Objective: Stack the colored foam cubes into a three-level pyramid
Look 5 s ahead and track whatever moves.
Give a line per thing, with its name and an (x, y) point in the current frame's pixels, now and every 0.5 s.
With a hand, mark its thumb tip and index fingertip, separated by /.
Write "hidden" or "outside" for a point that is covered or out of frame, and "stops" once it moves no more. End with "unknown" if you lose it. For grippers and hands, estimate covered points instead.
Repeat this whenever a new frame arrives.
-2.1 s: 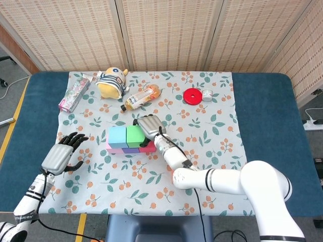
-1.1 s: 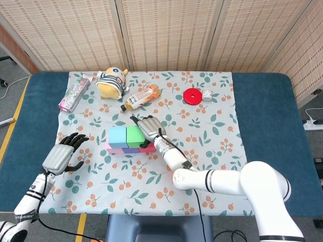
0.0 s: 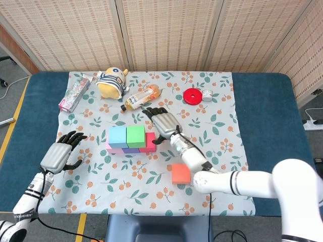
orange foam cube: (181, 174) (181, 174) (181, 174) (181, 174) (181, 174) (181, 174) (181, 174) (180, 173) (169, 151) (146, 137) (128, 130)
left robot hand: (81, 161)/(87, 137) (80, 160)/(85, 136) (80, 157)/(83, 133) (61, 161)/(63, 137) (44, 168)/(44, 143) (47, 169)/(46, 144) (47, 169)/(46, 144) (47, 169)/(46, 144) (49, 168)/(50, 144) stops
right robot hand: (153, 142)/(143, 111) (185, 152)/(176, 120) (199, 185)/(186, 153) (195, 185)/(181, 155) (190, 185)/(176, 156) (185, 185)/(172, 158) (184, 185)/(172, 163) (184, 183)/(174, 161) (173, 162)/(160, 139) (151, 147)/(136, 124) (134, 139)/(119, 116)

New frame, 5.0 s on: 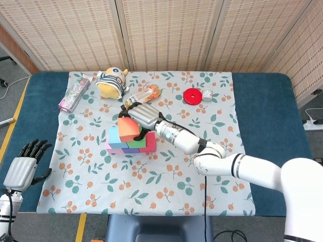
orange foam cube: (128, 130) (122, 131) stops
left robot hand: (50, 169)/(51, 145) (50, 169)/(50, 145) (49, 169)/(50, 145) (49, 169)/(50, 145) (50, 169)/(50, 145) (50, 169)/(51, 146) (53, 168)/(54, 145) (61, 166)/(65, 143) (78, 163)/(84, 141) (88, 161)/(96, 137) (94, 161)/(102, 138)
right robot hand: (134, 139)/(119, 116) (128, 139)/(113, 118) (127, 139)/(113, 118) (128, 139)/(113, 118) (128, 139)/(112, 115) (128, 139)/(110, 112) (132, 138)/(114, 111) (146, 134)/(131, 104) (160, 134)/(149, 104) (153, 134)/(143, 105) (147, 134)/(138, 105)

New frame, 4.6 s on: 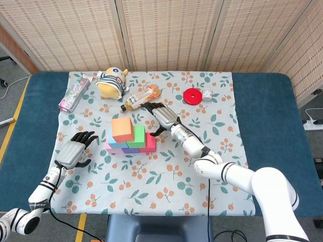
left robot hand: (90, 160)/(98, 137) (94, 161)/(103, 138) (97, 161)/(106, 138) (96, 162)/(105, 139) (99, 161)/(107, 139) (99, 161)/(107, 139) (95, 161)/(103, 138) (91, 166)/(99, 143) (93, 168)/(101, 146) (96, 168)/(105, 147) (98, 168)/(105, 147)
right robot hand: (151, 134)/(141, 105) (146, 134)/(137, 105) (145, 134)/(136, 106) (146, 135)/(137, 106) (145, 135)/(136, 107) (144, 135)/(135, 107) (150, 134)/(140, 106) (156, 137)/(147, 109) (157, 140)/(148, 113) (155, 142)/(145, 115) (154, 142)/(144, 116)

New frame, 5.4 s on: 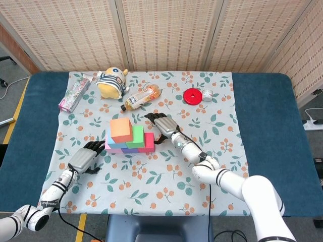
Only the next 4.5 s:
left robot hand: (98, 168)/(105, 147) (97, 167)/(104, 147) (97, 167)/(104, 147) (95, 166)/(104, 146) (90, 158)/(98, 137) (96, 157)/(104, 137) (99, 157)/(106, 137) (100, 157)/(106, 137) (97, 157)/(106, 136) (70, 154)/(75, 130)
right robot hand: (154, 142)/(145, 116) (154, 142)/(145, 116) (154, 142)/(145, 116) (155, 142)/(146, 115) (155, 135)/(146, 105) (146, 134)/(137, 104) (143, 134)/(134, 105) (143, 134)/(134, 106) (146, 135)/(137, 105) (173, 130)/(164, 98)

